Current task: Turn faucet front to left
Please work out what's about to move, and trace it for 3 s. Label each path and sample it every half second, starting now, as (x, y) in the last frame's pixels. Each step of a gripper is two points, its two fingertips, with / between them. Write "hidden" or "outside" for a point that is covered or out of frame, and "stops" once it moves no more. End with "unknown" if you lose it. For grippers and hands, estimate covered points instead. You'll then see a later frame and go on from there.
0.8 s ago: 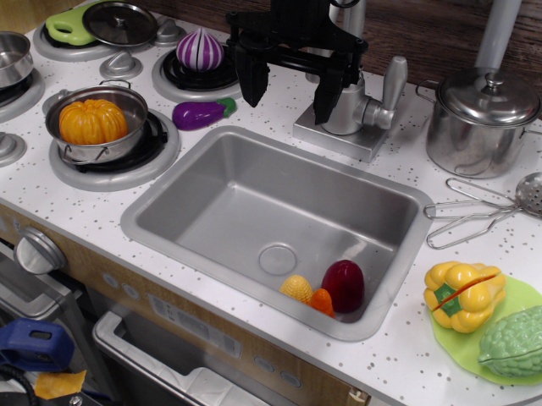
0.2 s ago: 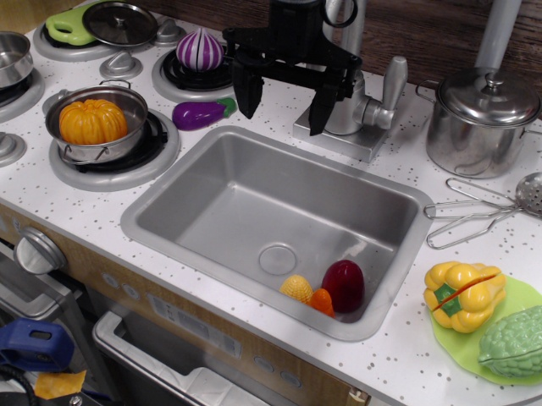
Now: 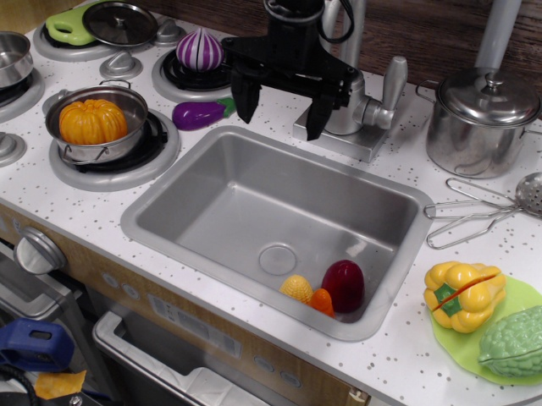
gray faucet spout: (339, 24) (339, 24) (333, 20) (322, 14) (314, 8) (307, 4) (303, 2)
black robot gripper: (246, 123)/(311, 140) (246, 101)/(309, 122) (252, 77)/(311, 102) (254, 60)/(295, 79) (252, 48)/(283, 63) (250, 35)/(276, 48) (249, 27)/(272, 39)

